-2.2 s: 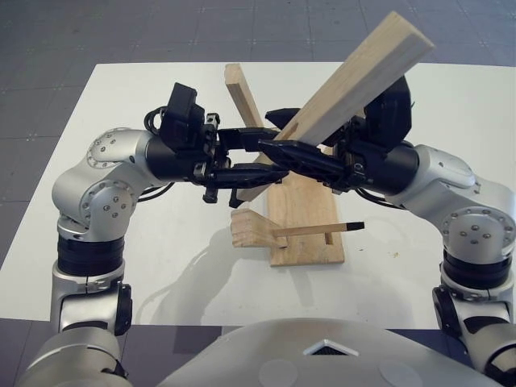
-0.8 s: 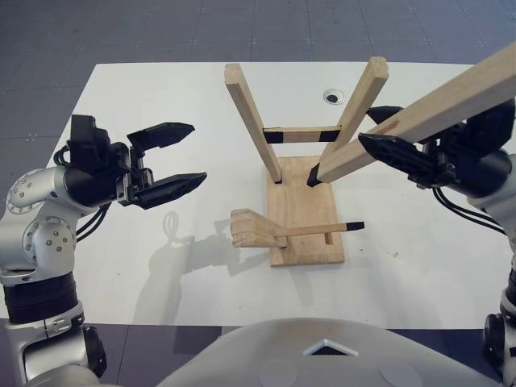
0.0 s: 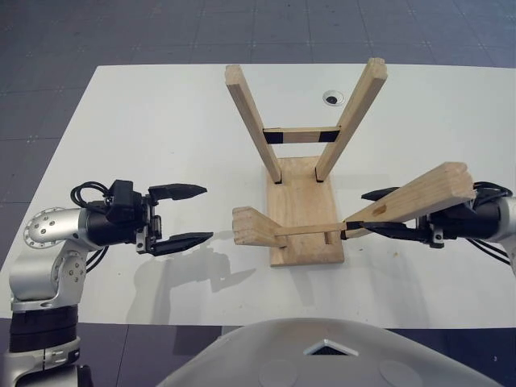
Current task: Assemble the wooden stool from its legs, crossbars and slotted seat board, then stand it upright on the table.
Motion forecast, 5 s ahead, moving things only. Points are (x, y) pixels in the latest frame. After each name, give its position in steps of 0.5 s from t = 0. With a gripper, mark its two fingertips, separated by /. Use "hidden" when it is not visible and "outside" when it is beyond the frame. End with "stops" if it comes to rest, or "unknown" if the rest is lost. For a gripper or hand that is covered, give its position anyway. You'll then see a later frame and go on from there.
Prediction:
wooden leg with black tip: (411, 202) (400, 209) (397, 221) (394, 226) (392, 229) (389, 230) (384, 230) (369, 230) (357, 220) (353, 214) (337, 216)
wooden stool assembly: (300, 179) (298, 180) (295, 181) (294, 181) (293, 182) (293, 182) (292, 181) (286, 176) (280, 172) (281, 173) (273, 175)
left gripper: (214, 234)/(208, 190) (218, 237)/(213, 194) (217, 237)/(213, 194) (214, 234)/(210, 190) (212, 232)/(209, 189) (212, 232)/(208, 189) (213, 232)/(208, 189) (215, 231)/(208, 188) (203, 253)/(194, 202) (201, 264)/(195, 210) (213, 255)/(207, 202)
right gripper: (359, 225)/(361, 197) (345, 229)/(347, 201) (341, 241)/(342, 212) (338, 242)/(340, 213) (336, 245)/(339, 216) (334, 246)/(337, 217) (331, 246)/(333, 217) (321, 244)/(323, 216) (312, 237)/(314, 209) (311, 235)/(312, 209) (299, 238)/(299, 211)

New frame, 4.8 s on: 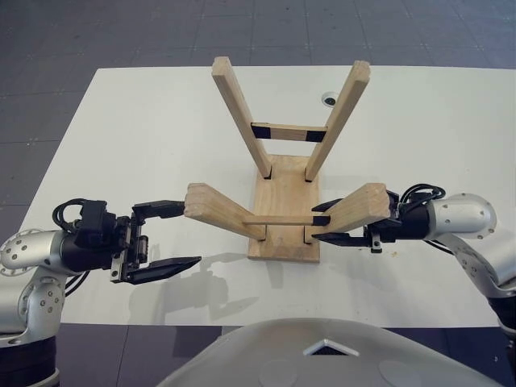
wooden leg with black tip: (352, 213) (327, 214) (320, 208) (317, 202) (317, 200) (317, 200) (318, 200) (318, 200) (323, 202) (334, 210) (339, 214)
wooden stool assembly: (283, 174) (267, 174) (264, 170) (263, 168) (263, 167) (264, 166) (265, 166) (266, 166) (269, 167) (277, 172) (281, 173)
left gripper: (202, 258)/(196, 206) (216, 218)/(198, 169) (209, 132)/(161, 89) (263, 125)/(224, 95) (300, 148)/(277, 129) (297, 155)/(279, 144) (286, 116)/(268, 111) (227, 22)/(159, 3) (153, 83)/(68, 32) (193, 172)/(146, 130) (224, 214)/(187, 181)
right gripper: (310, 235)/(311, 210) (291, 237)/(291, 211) (285, 232)/(286, 207) (282, 228)/(284, 204) (281, 227)/(285, 203) (281, 226)/(285, 203) (281, 226)/(285, 202) (282, 226)/(285, 202) (288, 229)/(292, 203) (303, 248)/(311, 208) (319, 242)/(333, 203)

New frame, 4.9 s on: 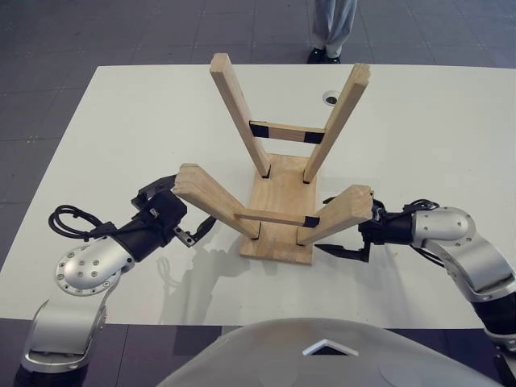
wooden leg with black tip: (339, 214) (339, 213) (352, 208) (351, 209) (356, 206) (363, 200) (362, 202) (359, 205) stops
wooden stool assembly: (281, 173) (281, 173) (286, 175) (286, 176) (288, 176) stops
left gripper: (220, 212)/(185, 175) (238, 222)/(196, 204) (240, 214)/(193, 198) (238, 208)/(191, 192) (241, 209)/(197, 192) (245, 215)/(206, 200) (241, 214)/(202, 202) (243, 213)/(204, 201) (239, 204)/(201, 191) (229, 181)/(190, 168) (218, 159)/(179, 145)
right gripper: (314, 245)/(322, 202) (337, 229)/(376, 210) (331, 198)/(381, 189) (341, 189)/(396, 180) (356, 172)/(415, 163) (393, 93)/(465, 88) (403, 29)/(484, 21) (339, 101)/(403, 74) (310, 154)/(361, 117) (333, 177)/(379, 145) (356, 201)/(397, 173)

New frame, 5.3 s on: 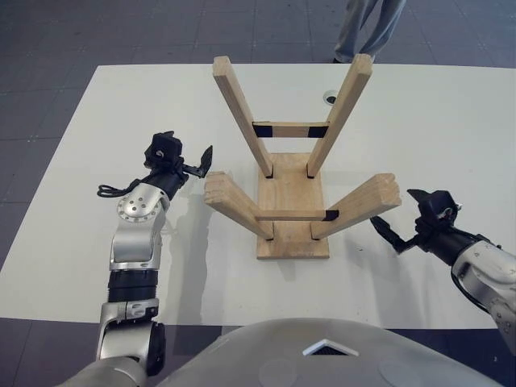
wooden leg with black tip: (359, 205) (359, 205) (368, 203) (383, 201) (398, 198) (405, 186) (407, 177) (407, 177) (403, 158) (389, 146) (380, 149)
wooden stool assembly: (289, 173) (289, 173) (293, 178) (299, 185) (305, 193) (310, 192) (313, 190) (313, 190) (322, 196) (329, 203) (330, 210)
left gripper: (212, 145)/(173, 131) (228, 138)/(190, 121) (239, 145)/(205, 123) (247, 162)/(219, 133) (255, 179)/(232, 142) (244, 172)/(218, 135) (241, 169)/(212, 133) (254, 181)/(232, 146) (260, 202)/(242, 166) (259, 230)/(244, 192) (255, 239)/(240, 199)
right gripper: (369, 215)/(407, 190) (346, 241)/(378, 204) (337, 250)/(368, 209) (339, 249)/(370, 208) (340, 248)/(371, 207) (356, 232)/(387, 192) (370, 231)/(397, 191) (373, 257)/(392, 214) (378, 236)/(394, 193) (378, 219)/(396, 178) (393, 217)/(413, 175)

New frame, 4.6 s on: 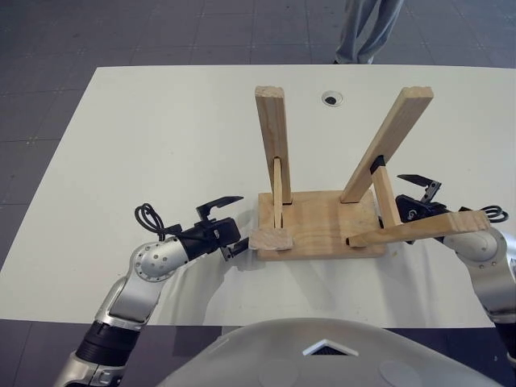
wooden leg with black tip: (386, 144) (378, 150) (378, 150) (377, 150) (377, 150) (377, 150) (372, 140) (367, 139) (370, 140) (375, 141) (370, 144)
wooden stool assembly: (331, 204) (330, 211) (330, 211) (330, 211) (330, 211) (330, 211) (323, 200) (318, 199) (316, 200) (314, 199) (311, 202)
left gripper: (258, 236)/(244, 198) (255, 239)/(239, 200) (253, 273)/(241, 212) (251, 306)/(242, 223) (275, 295)/(264, 222) (298, 285)/(287, 220) (301, 246)/(292, 214) (301, 245)/(295, 221) (293, 252)/(289, 228) (284, 258)/(281, 234) (281, 254)/(279, 229)
right gripper: (378, 217)/(397, 176) (397, 217)/(417, 175) (433, 227)/(447, 175) (470, 237)/(477, 175) (469, 240)/(481, 173) (468, 242)/(485, 171) (433, 262)/(445, 181) (398, 256)/(402, 199) (379, 252)/(382, 213) (365, 250)/(366, 226) (360, 245)/(360, 223)

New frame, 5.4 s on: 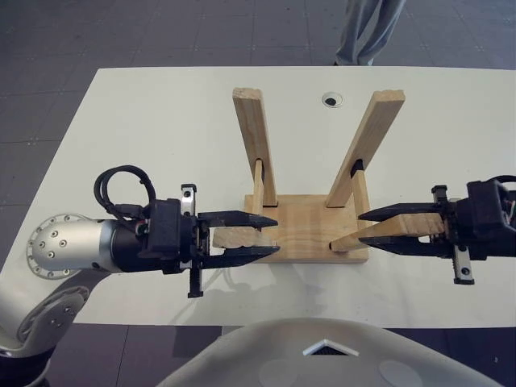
wooden leg with black tip: (365, 148) (360, 157) (351, 184) (339, 209) (333, 226) (332, 233) (336, 232) (341, 230) stops
wooden stool assembly: (309, 204) (306, 211) (305, 228) (301, 237) (295, 239) (293, 242) (296, 239) (300, 234) stops
left gripper: (281, 248)/(278, 223) (268, 209)/(269, 186) (252, 168)/(257, 155) (233, 142)/(240, 140) (236, 130)/(247, 138) (234, 134)/(253, 152) (222, 145)/(245, 166) (213, 162)/(232, 178) (203, 212)/(218, 202) (194, 261)/(203, 227) (186, 301)/(191, 246)
right gripper: (359, 239)/(358, 217) (366, 210)/(362, 190) (372, 177)/(362, 167) (359, 151)/(348, 151) (344, 145)/(334, 151) (345, 151)/(329, 167) (355, 153)/(335, 174) (371, 159)/(351, 176) (393, 201)/(382, 195) (416, 244)/(414, 215) (434, 277)/(439, 231)

